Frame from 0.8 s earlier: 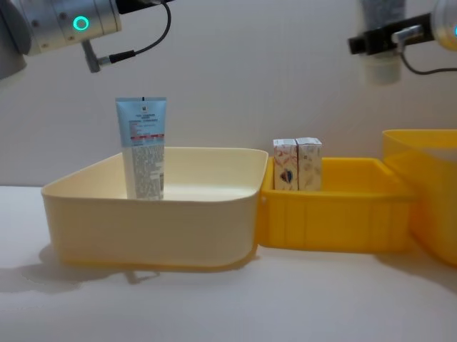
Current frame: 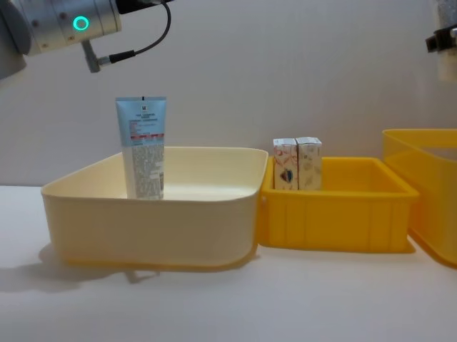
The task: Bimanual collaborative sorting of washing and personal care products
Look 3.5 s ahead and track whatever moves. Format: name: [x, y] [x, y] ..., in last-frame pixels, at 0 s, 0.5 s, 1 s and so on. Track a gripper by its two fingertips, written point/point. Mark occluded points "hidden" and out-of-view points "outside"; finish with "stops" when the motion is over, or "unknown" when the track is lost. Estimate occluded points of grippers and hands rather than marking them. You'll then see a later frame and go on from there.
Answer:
blue and white tube: [450, 34] [449, 37] [449, 40] [449, 41] [450, 50] [452, 72] hidden hidden
right gripper: [438, 40]/[428, 45] [440, 46]/[431, 52] [442, 51]/[433, 60] [448, 64]/[439, 74] [456, 90]/[451, 102] [456, 118]/[456, 129] [455, 137]/[455, 149] [455, 140]/[455, 152]

